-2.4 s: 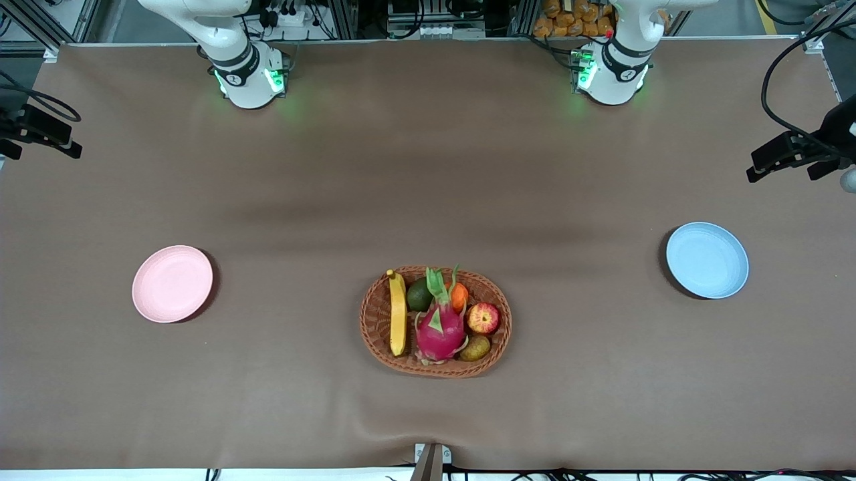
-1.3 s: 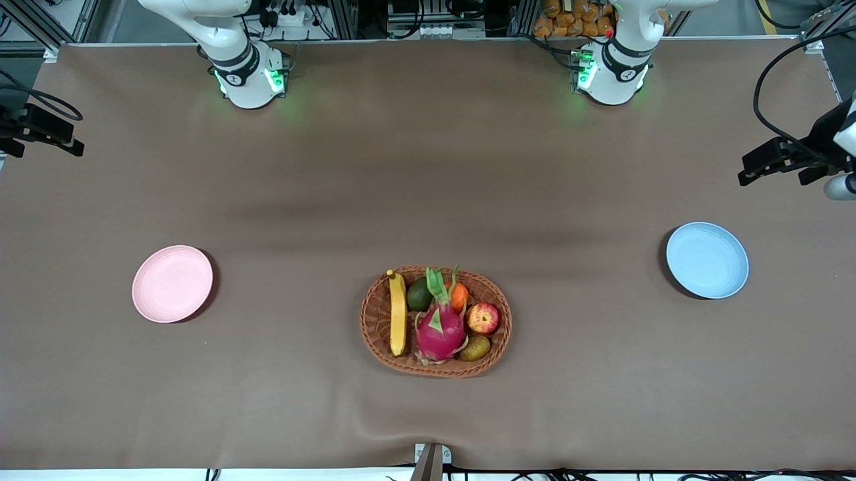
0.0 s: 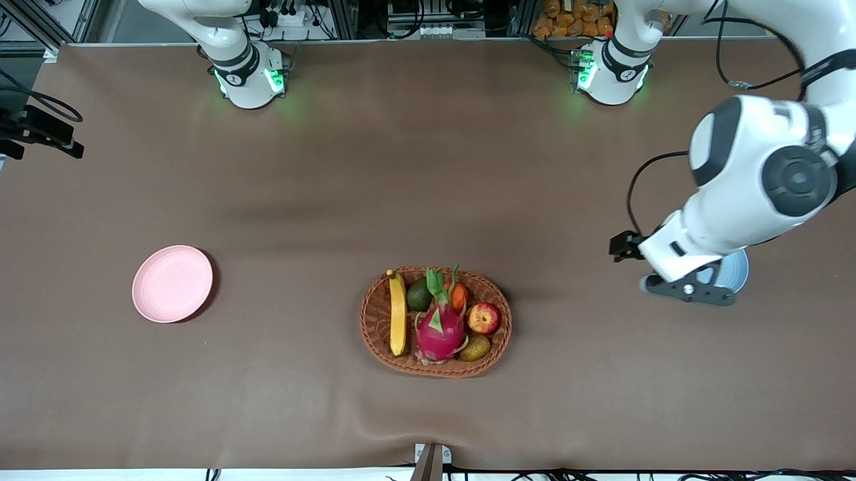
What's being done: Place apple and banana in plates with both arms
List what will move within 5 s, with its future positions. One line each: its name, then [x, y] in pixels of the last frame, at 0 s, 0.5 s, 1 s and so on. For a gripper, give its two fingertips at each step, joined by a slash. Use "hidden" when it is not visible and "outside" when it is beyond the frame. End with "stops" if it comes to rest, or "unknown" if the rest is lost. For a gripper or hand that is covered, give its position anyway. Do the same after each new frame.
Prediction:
red-yellow apple: [483, 318] [483, 318] [483, 318] [483, 318] [483, 318] [483, 318] [483, 318] [482, 318] [488, 316] [518, 316] [548, 315]
robot's left gripper: [616, 259]/[665, 267] [560, 278]/[603, 293] [531, 294]/[568, 316] [504, 297]/[534, 327] [485, 300]/[510, 331] [477, 297]/[500, 328] [474, 295]/[497, 326] [471, 297]/[493, 328] [472, 305]/[489, 328] [479, 303]/[497, 328] [537, 301]/[559, 324]
robot's right gripper: [25, 154]/[80, 153] [25, 154]/[80, 153] [25, 154]/[80, 153] [25, 155]/[80, 154] [26, 156]/[81, 155] [39, 159]/[92, 158] [46, 163]/[99, 162] [54, 174]/[106, 172] [78, 189]/[128, 185] [102, 201]/[149, 195] [144, 223]/[187, 215]

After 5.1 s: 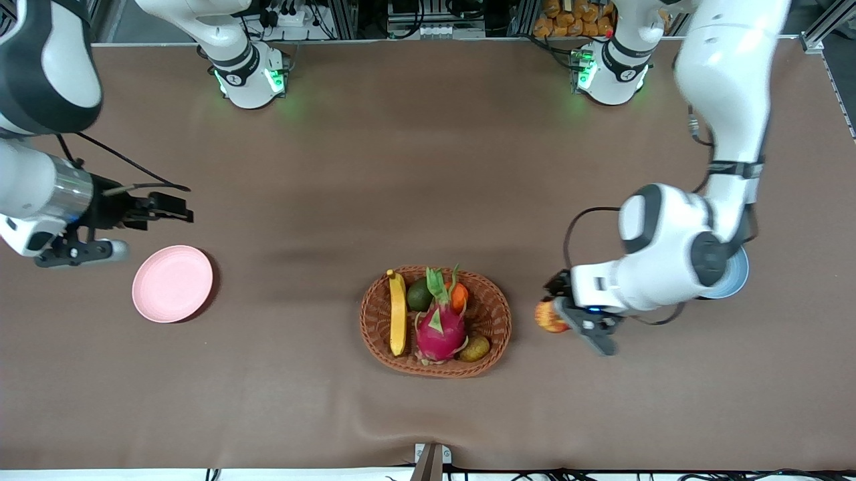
red-yellow apple: [551, 315] [634, 298] [687, 276] [718, 255] [718, 249] [715, 250] [715, 247] [715, 242] stops
yellow banana: [397, 313] [397, 313] [397, 313] [397, 313] [397, 313] [397, 313] [395, 316] [389, 322] [335, 333] [255, 329] [175, 308]
robot's left gripper: [546, 300]/[569, 324] [629, 291]/[657, 308] [685, 255]/[715, 268] [711, 248]/[740, 259] [709, 239]/[736, 249] [706, 243]/[732, 252] [703, 241]/[736, 254] [725, 253]/[763, 267] [763, 269]/[809, 287] [750, 266]/[796, 281] [699, 238]/[749, 251]
robot's right gripper: [149, 225]/[191, 218] [244, 253]/[286, 245] [321, 272]/[361, 261] [356, 294]/[393, 282] [370, 293]/[406, 282] [380, 287]/[411, 278] [386, 288]/[399, 284] [382, 292]/[394, 288] [327, 300]/[341, 298] [250, 293]/[265, 292] [160, 271]/[174, 273]

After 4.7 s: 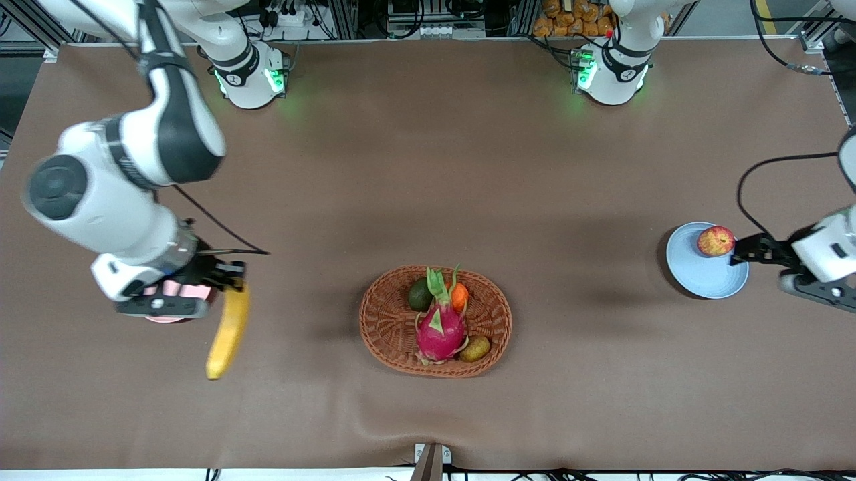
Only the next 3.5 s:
yellow banana: [230, 327] [150, 300] [163, 292] [174, 291] stops
robot's left gripper: [733, 262]/[780, 276] [710, 226]/[762, 239] [744, 179]/[803, 189] [766, 148]/[829, 154] [767, 153]/[827, 151] [763, 158]/[822, 155] [758, 162]/[816, 158] [758, 163]/[816, 158]
robot's right gripper: [224, 286]/[239, 287] [141, 264]/[154, 266] [156, 258]/[168, 260] [156, 265]/[177, 268] [127, 257]/[167, 260] [107, 212]/[154, 211] [47, 169]/[102, 166] [37, 171]/[93, 171]

